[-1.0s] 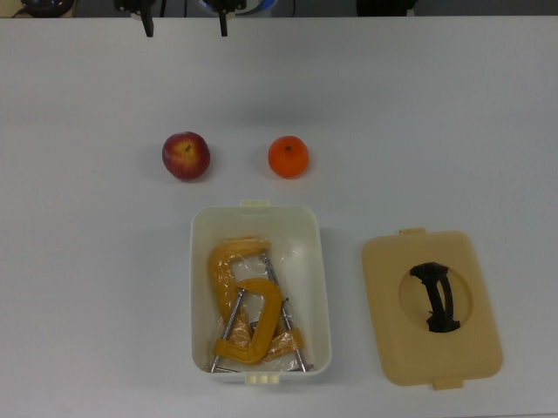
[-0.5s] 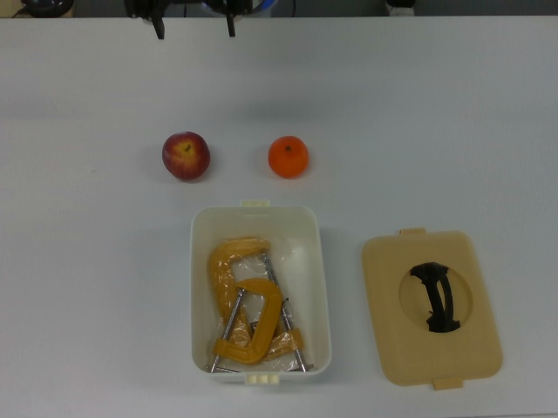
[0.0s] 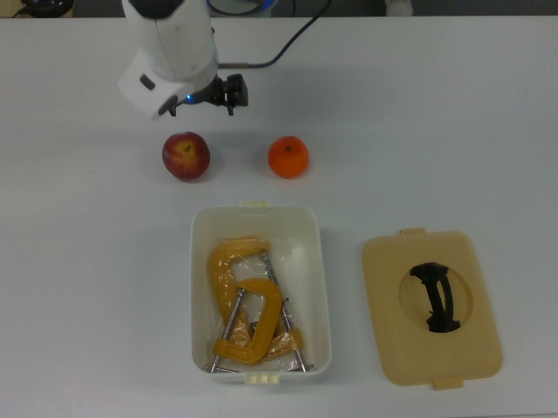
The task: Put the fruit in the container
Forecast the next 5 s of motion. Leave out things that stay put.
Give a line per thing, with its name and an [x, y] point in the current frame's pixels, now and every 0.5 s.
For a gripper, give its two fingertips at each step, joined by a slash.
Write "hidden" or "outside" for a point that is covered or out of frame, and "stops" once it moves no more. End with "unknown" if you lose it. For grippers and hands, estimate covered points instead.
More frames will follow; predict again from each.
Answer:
red apple: [186, 156] [186, 156] [179, 158] [195, 165] [231, 239] [245, 256] [248, 259] stops
orange: [289, 157] [289, 157] [289, 157] [289, 157] [289, 157] [289, 157] [289, 157] [289, 157] [287, 164] [283, 189] [275, 234]
gripper: [176, 112]/[229, 111] [161, 145]/[211, 146] [157, 151]/[202, 153] [167, 155]/[221, 155] [203, 226]/[260, 228] [216, 196]/[276, 201] [258, 141]/[309, 136] [263, 152]/[309, 145] [267, 160]/[308, 154] [256, 177]/[305, 174] [245, 222]/[301, 225]

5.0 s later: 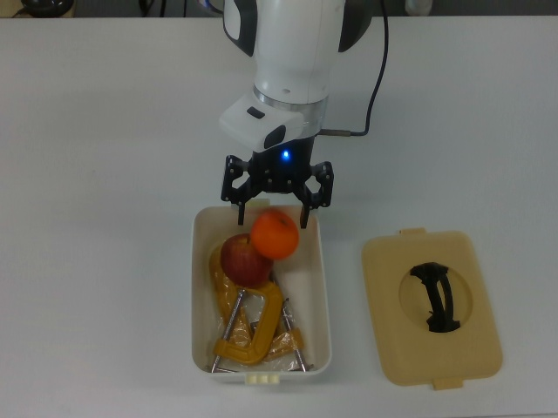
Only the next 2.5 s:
orange: [275, 234] [295, 261] stops
gripper: [245, 222]/[301, 225] [231, 182]/[290, 195] [223, 88]/[284, 105] [194, 50]/[259, 61] [198, 53]/[262, 63] [198, 54]/[262, 63]

